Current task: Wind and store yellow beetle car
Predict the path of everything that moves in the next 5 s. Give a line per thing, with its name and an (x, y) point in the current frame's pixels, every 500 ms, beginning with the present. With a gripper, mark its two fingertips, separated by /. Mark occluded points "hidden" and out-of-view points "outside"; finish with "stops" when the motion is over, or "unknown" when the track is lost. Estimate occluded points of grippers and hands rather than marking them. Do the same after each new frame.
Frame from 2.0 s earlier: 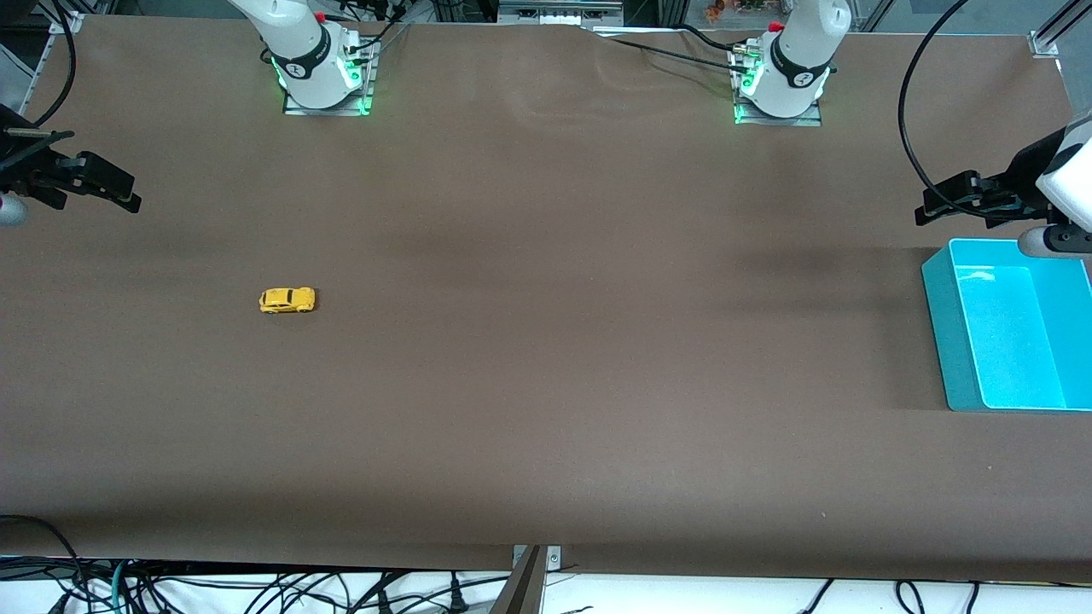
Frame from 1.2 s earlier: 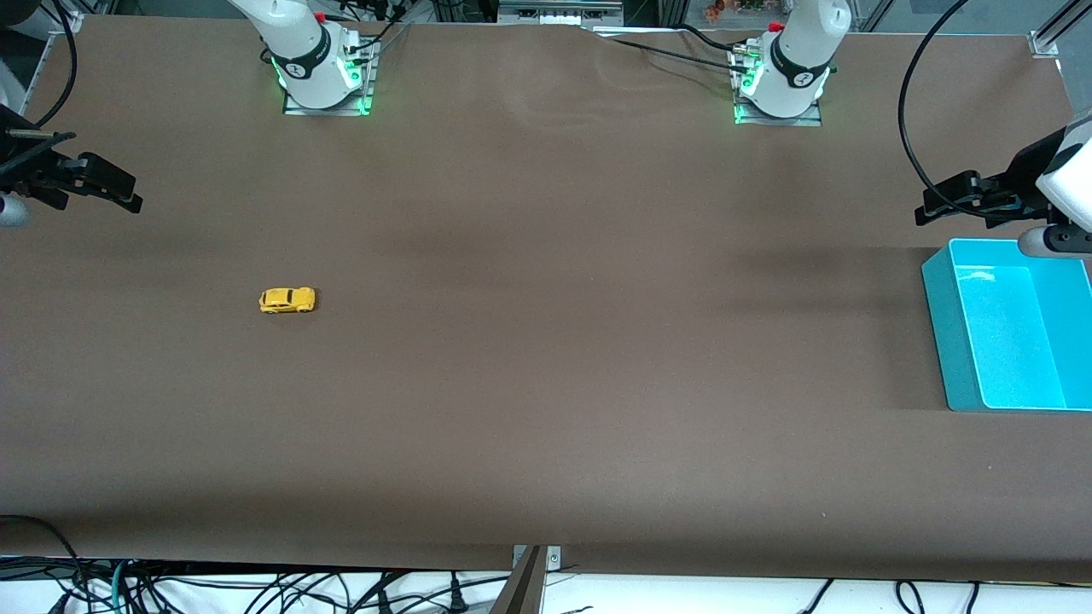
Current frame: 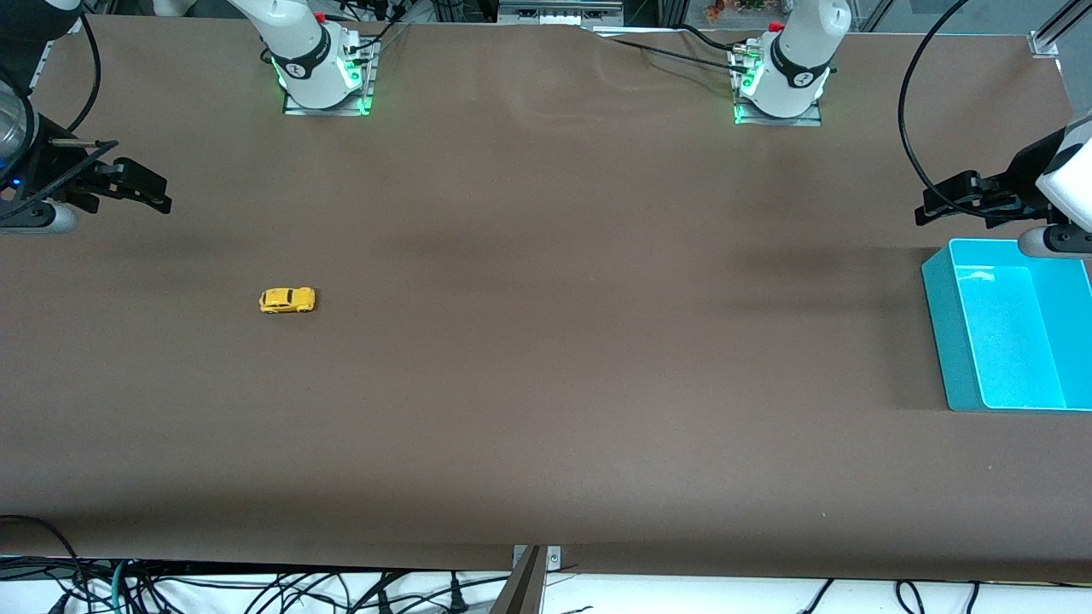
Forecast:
yellow beetle toy car: (288, 300) (288, 300) (288, 300) (288, 300) (288, 300) (288, 300) (288, 300) (288, 300) (286, 300) (269, 299) (227, 292)
robot's right gripper: (99, 207)/(165, 207) (101, 207)/(167, 207) (128, 218)/(189, 203) (171, 259)/(220, 227) (211, 300)/(241, 256) (252, 322)/(264, 278) (271, 316)/(277, 274) (280, 317)/(283, 288) (281, 313)/(284, 293) (261, 311)/(263, 292) (215, 304)/(217, 284)

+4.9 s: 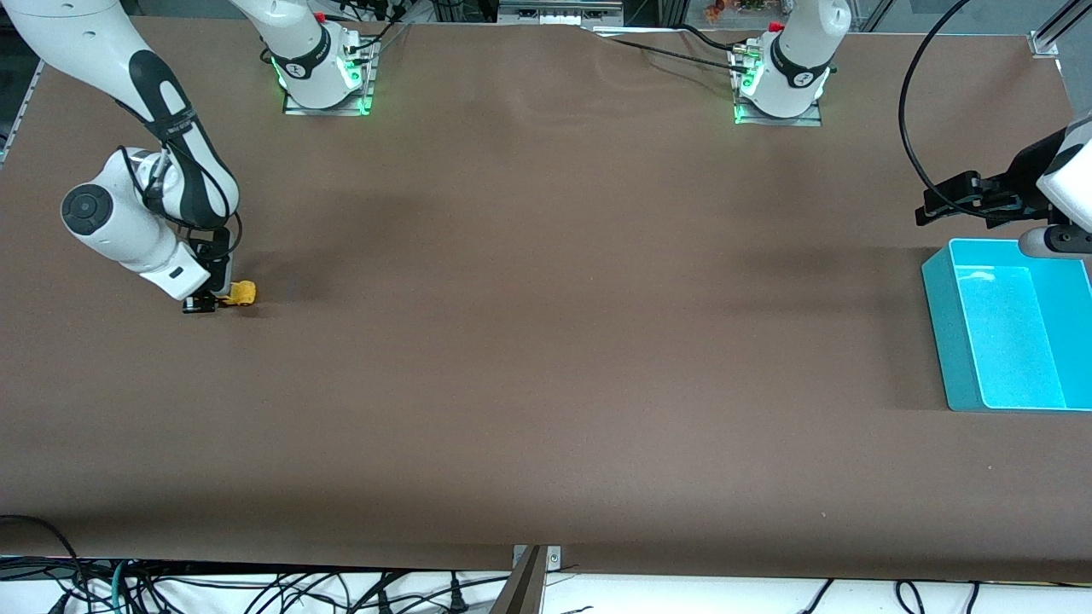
yellow beetle toy car: (230, 293) (219, 289) (207, 285) (270, 282) (421, 281) (602, 280) (718, 277) (769, 275) stops
robot's left gripper: (920, 217)/(984, 220) (920, 217)/(984, 220) (920, 217)/(984, 220) (920, 217)/(984, 221) (920, 218)/(983, 221) (913, 226)/(973, 243) (889, 251)/(930, 291) (871, 277)/(887, 328) (802, 280)/(808, 327) (781, 270)/(784, 314) (775, 258)/(778, 298)
robot's right gripper: (222, 306)/(224, 286) (193, 297)/(196, 278) (192, 295)/(196, 268) (163, 297)/(168, 254) (147, 305)/(161, 259) (168, 312)/(203, 270) (156, 293)/(207, 267) (116, 268)/(175, 253) (70, 208)/(135, 207) (66, 239)/(132, 238) (76, 232)/(141, 231)

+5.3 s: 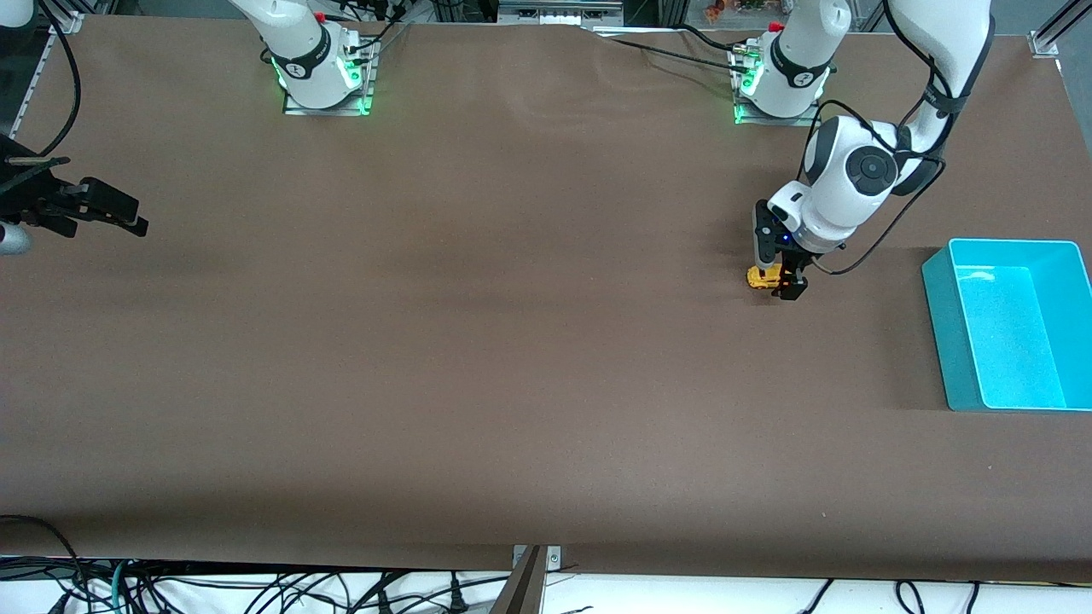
yellow beetle toy car: (773, 275) (773, 275) (776, 275) (796, 277) (865, 279) (938, 297) (996, 314) (996, 324) (995, 334) stops
robot's left gripper: (773, 254)/(776, 294) (771, 253)/(776, 290) (771, 264)/(774, 283) (790, 267)/(793, 285) (885, 264)/(888, 286) (984, 283)/(986, 304) (1005, 306)/(1006, 327) (1011, 314)/(1011, 334) (992, 325)/(993, 344) (995, 326)/(996, 354) (1014, 300)/(1020, 348)

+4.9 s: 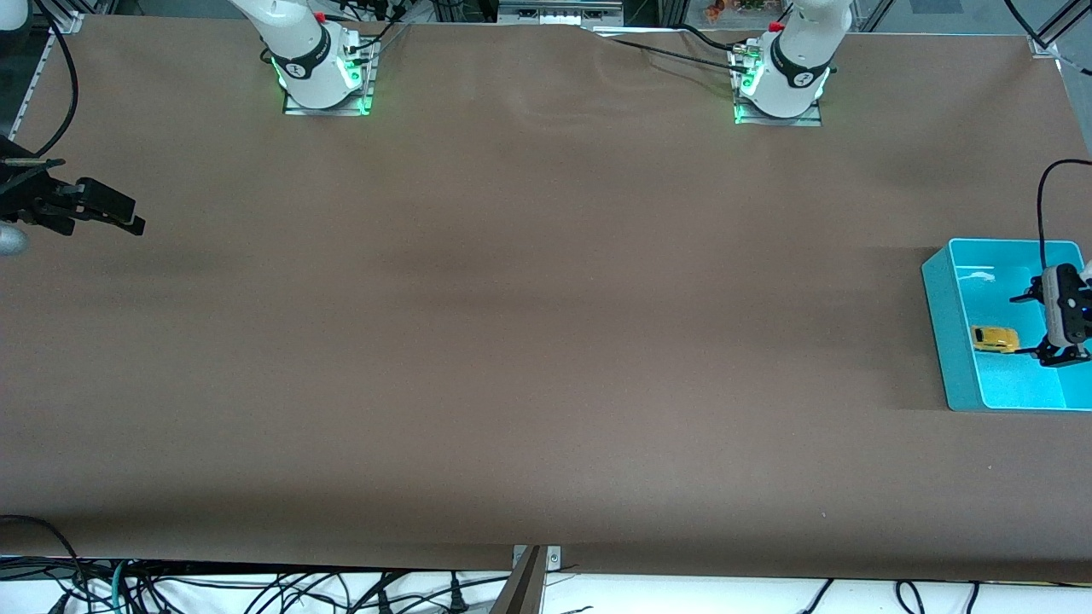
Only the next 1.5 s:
robot's left gripper: (1013, 304)/(1018, 351) (992, 259)/(1013, 315) (907, 227)/(966, 262) (916, 228)/(982, 240)

